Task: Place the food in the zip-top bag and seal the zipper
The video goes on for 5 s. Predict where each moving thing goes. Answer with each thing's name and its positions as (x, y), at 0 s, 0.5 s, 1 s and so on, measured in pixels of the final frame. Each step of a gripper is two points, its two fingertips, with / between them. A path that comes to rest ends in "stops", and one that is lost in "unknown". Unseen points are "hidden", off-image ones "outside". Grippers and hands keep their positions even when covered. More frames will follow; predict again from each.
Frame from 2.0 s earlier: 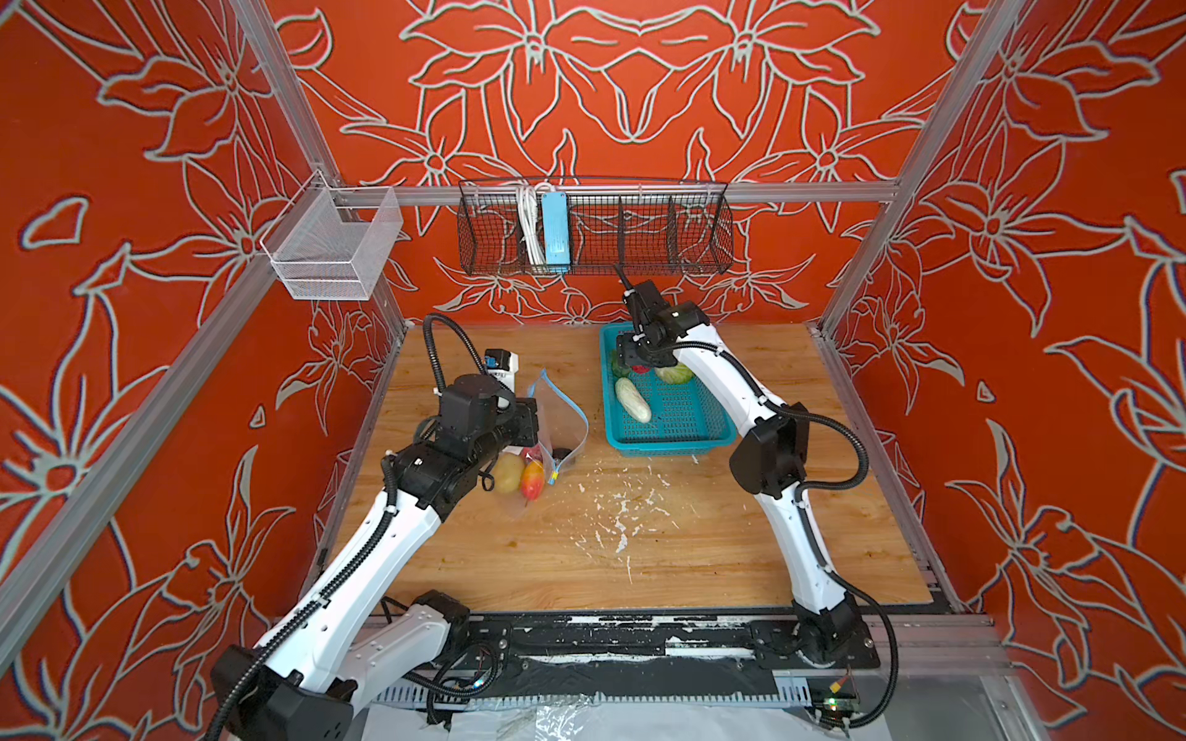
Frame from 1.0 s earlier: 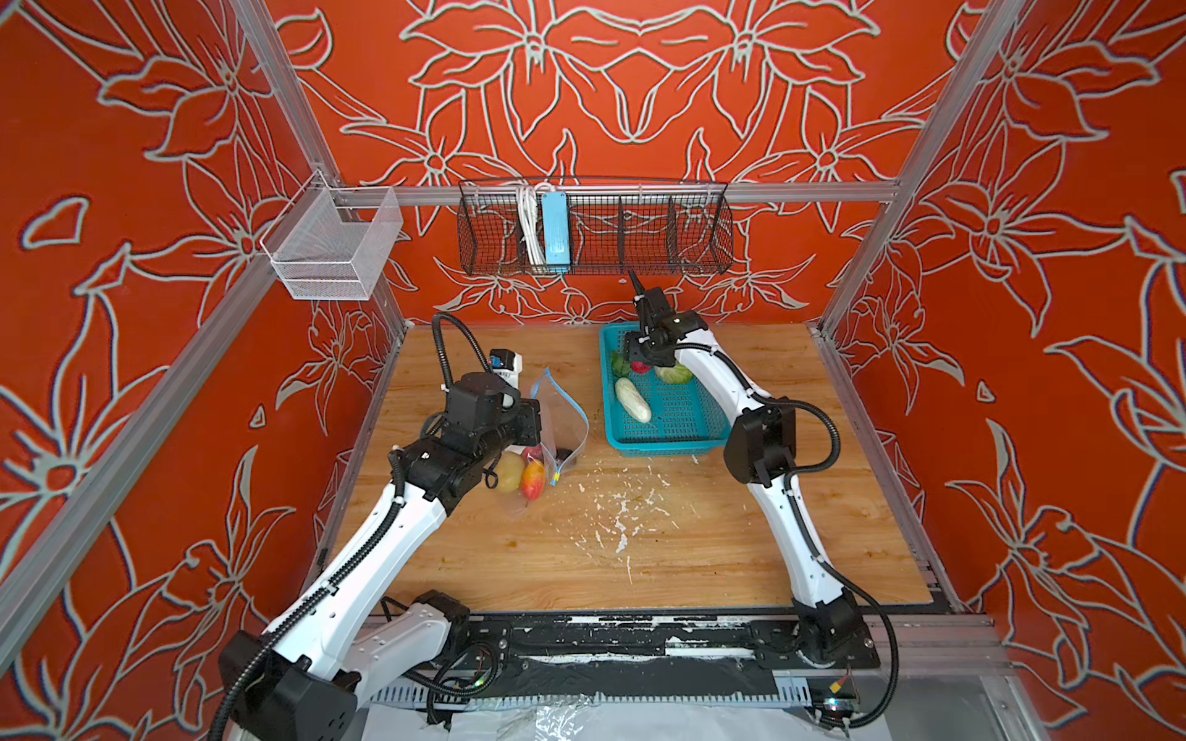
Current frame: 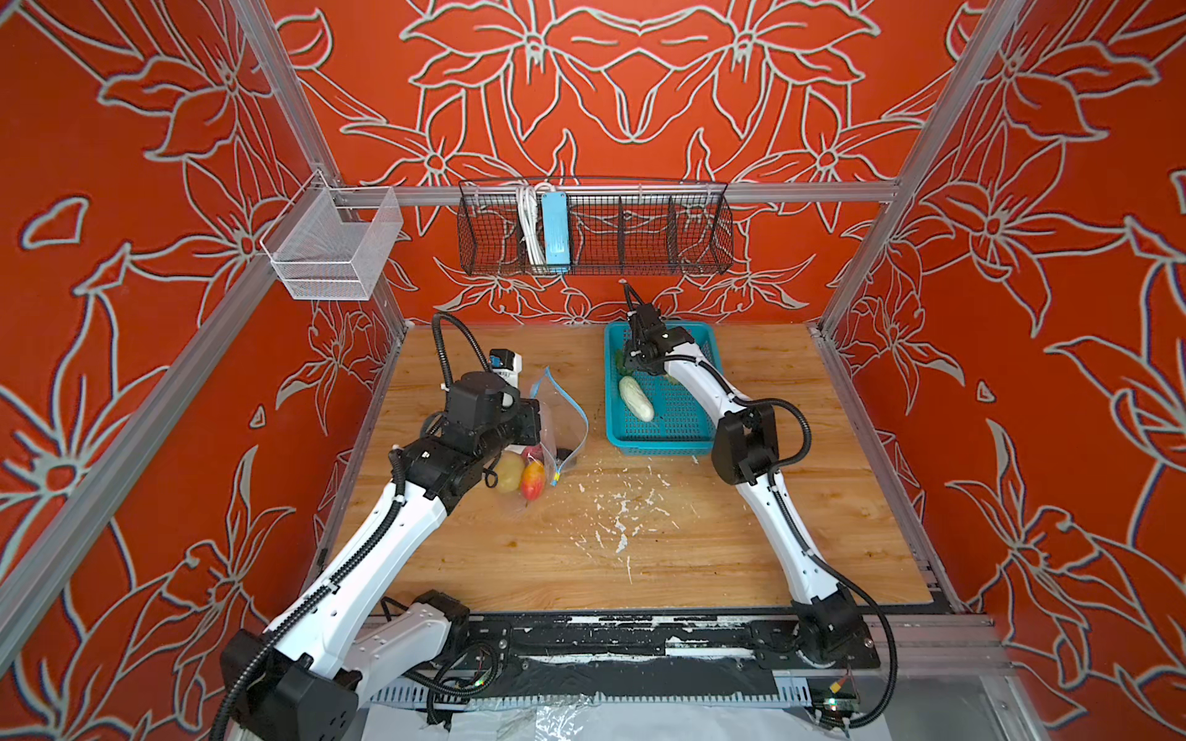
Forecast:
red toy fruit: hidden hidden hidden hidden (680, 406) (692, 423) stops
white radish with green leaves: (632, 391) (634, 388) (635, 386) (638, 405) (644, 409) (649, 411) (652, 396) (655, 400) stops
right gripper: (628, 369)/(649, 371) (633, 364)/(653, 367) (637, 360)/(657, 364) (650, 389)/(673, 395) (660, 401)/(686, 406) (662, 398)/(688, 405) (660, 371)/(683, 379) (661, 362)/(683, 369) (668, 381)/(691, 386) (670, 415)/(700, 418) (672, 423)/(701, 425)

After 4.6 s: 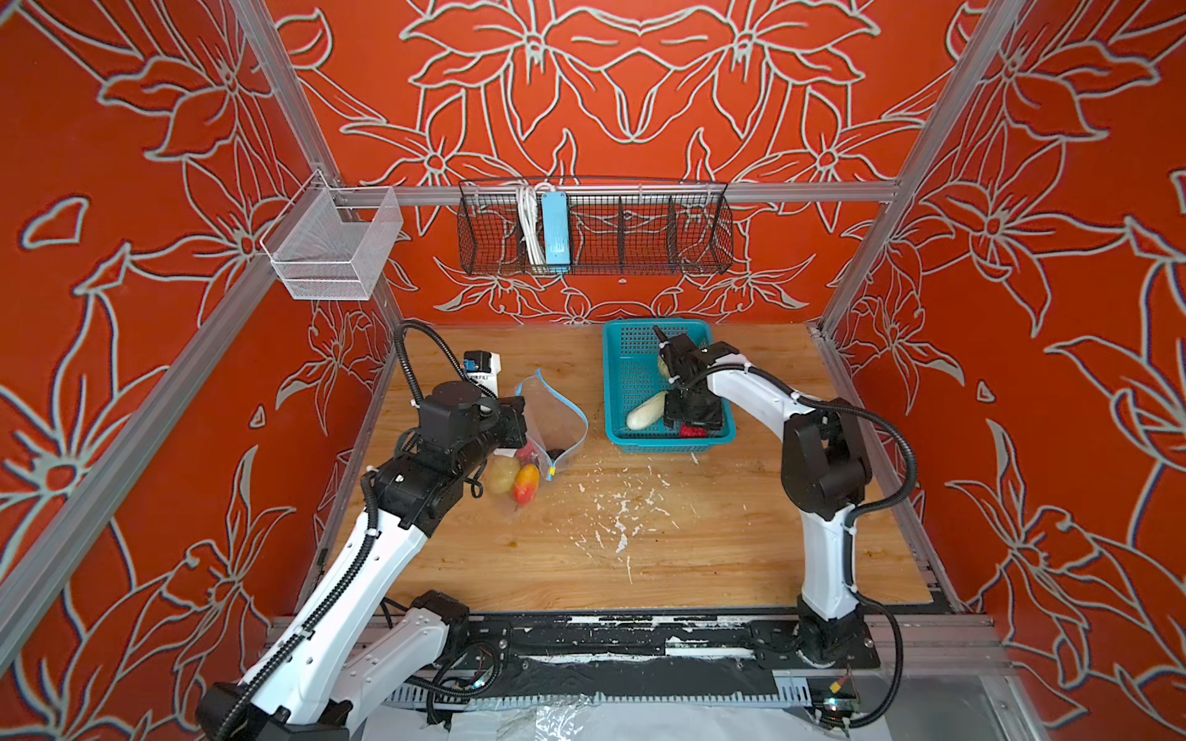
red toy fruit: (693, 428) (688, 428) (683, 422) (677, 416) (672, 402) (668, 383) (649, 371) (614, 370) (585, 383) (565, 400) (554, 408)
right gripper: (671, 422)/(702, 424) (672, 424)/(700, 425) (670, 417)/(696, 420) (666, 409)/(691, 415) (662, 394)/(682, 405) (660, 375)/(676, 390) (645, 360)/(654, 379) (612, 359)/(617, 379) (582, 373)/(588, 393) (562, 391)/(569, 409) (550, 399)/(558, 419)

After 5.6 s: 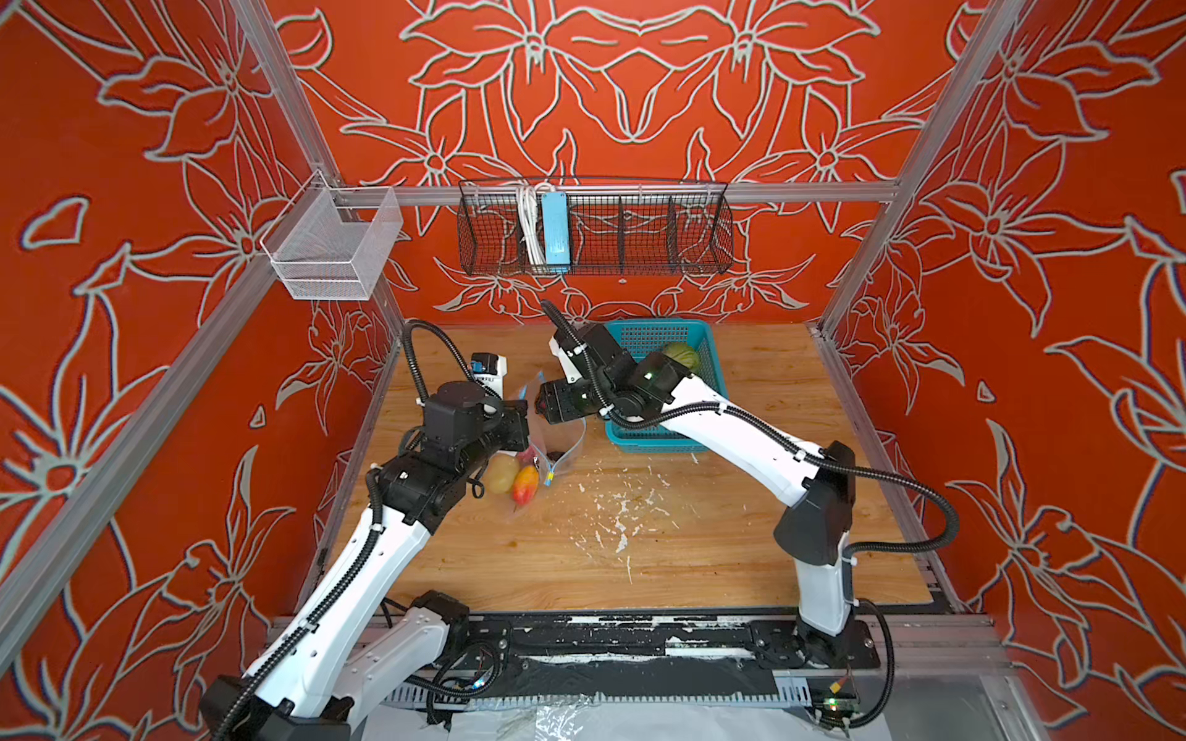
red toy fruit: (549, 406) (549, 400) (554, 414) (558, 430) stops
right gripper: (543, 396)/(550, 417) (542, 390)/(549, 412) (548, 399)/(556, 424) (563, 396)/(573, 421) (580, 391)/(589, 415) (596, 378)/(605, 401) (614, 372)/(621, 395) (624, 379)/(630, 401) (625, 391)/(642, 409) (626, 403)/(658, 416) (634, 403)/(666, 412)

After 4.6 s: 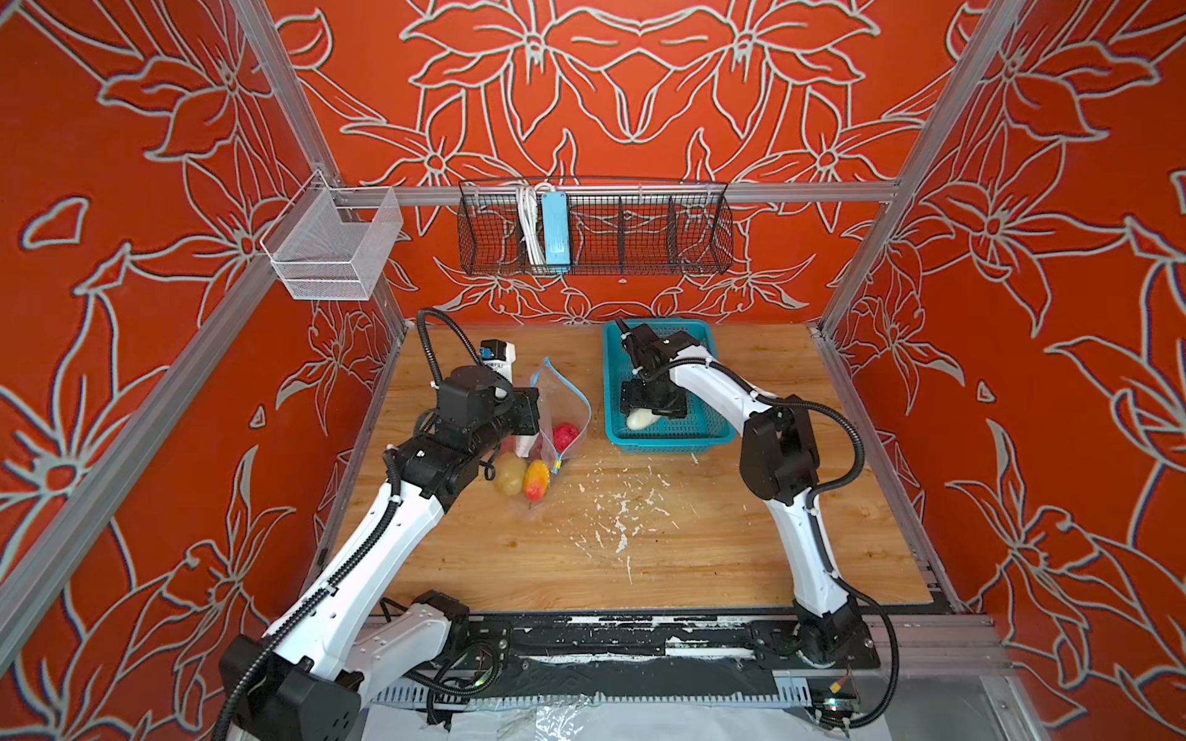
white radish with green leaves: (656, 404) (656, 406) (656, 402) (669, 393) (656, 374) (641, 354) (607, 354) (588, 353) (574, 367) (569, 385) (567, 396)
left gripper: (537, 404)/(537, 409) (537, 404)/(537, 409) (537, 404)/(537, 409) (537, 404)/(537, 409) (537, 404)/(537, 409) (539, 404)/(539, 409) (549, 394)/(549, 400) (552, 391)/(552, 396) (550, 387)/(550, 392) (549, 383)/(549, 389) (547, 371)/(547, 376)
right gripper: (626, 406)/(662, 417) (636, 402)/(667, 411) (643, 402)/(667, 406) (656, 396)/(680, 396) (645, 380)/(665, 382) (630, 367)/(647, 374) (594, 372)/(610, 378) (575, 369)/(592, 377) (563, 384)/(580, 393) (561, 404)/(578, 411) (560, 411)/(576, 421)

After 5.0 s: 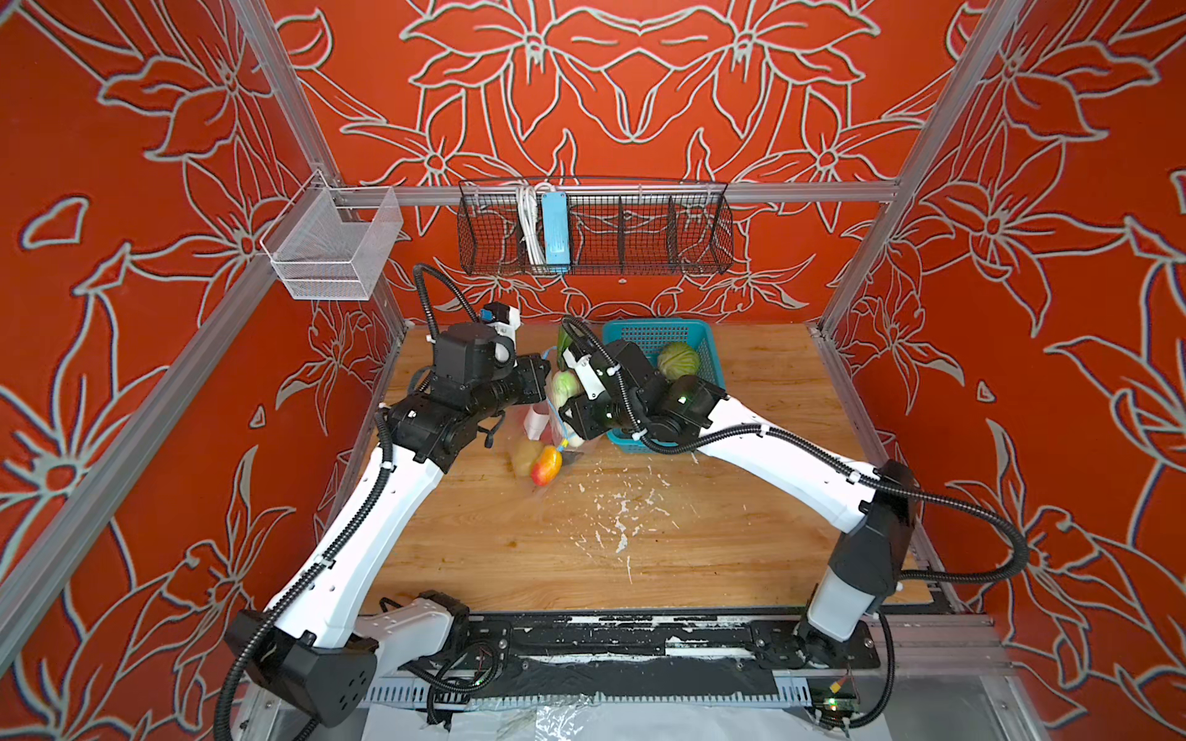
right gripper: (560, 411)/(576, 421) (554, 422)/(573, 428) (552, 417)/(569, 427) (549, 412)/(565, 427) (547, 408)/(561, 426) (563, 393)/(575, 413) (579, 379)/(590, 401) (592, 365)/(601, 387) (596, 354)/(604, 376) (610, 350)/(616, 373) (616, 347)/(622, 369)

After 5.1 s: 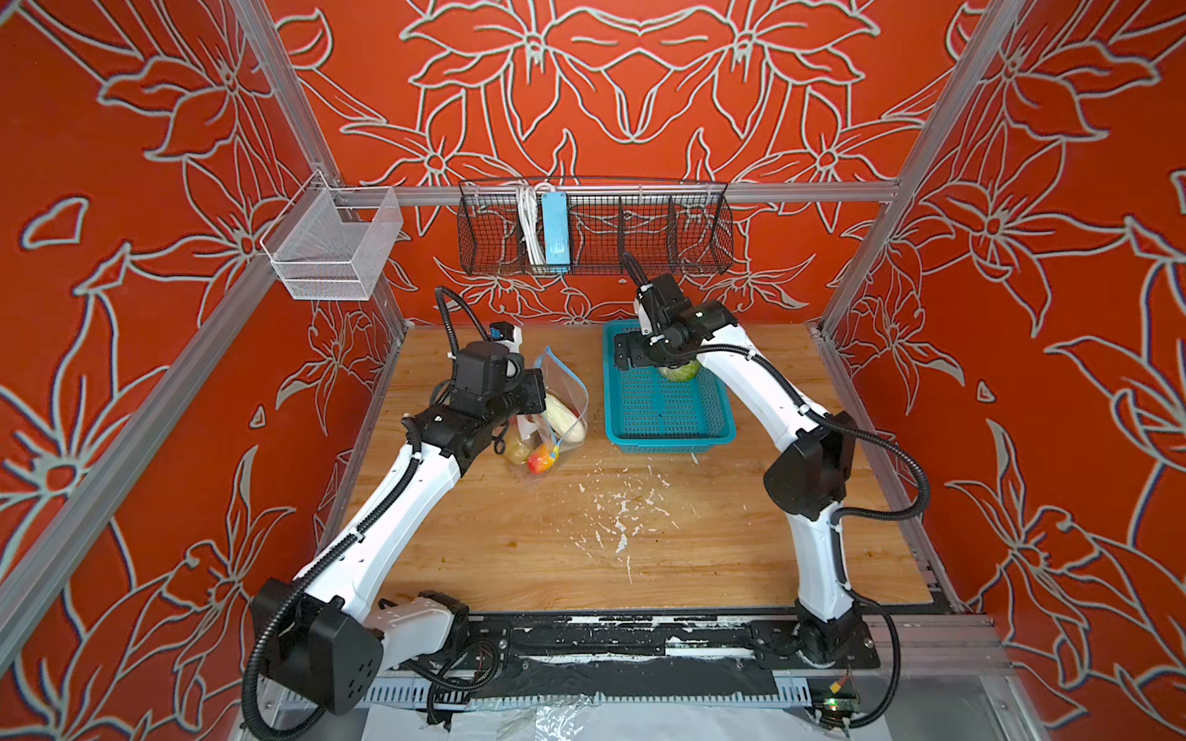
right gripper: (617, 346)/(623, 369) (634, 343)/(640, 364) (655, 346)/(668, 363) (654, 357)/(689, 363) (654, 361)/(696, 363) (654, 361)/(697, 363) (654, 362)/(696, 363) (654, 363)/(694, 363) (657, 357)/(691, 360) (657, 347)/(685, 358) (660, 341)/(680, 359)

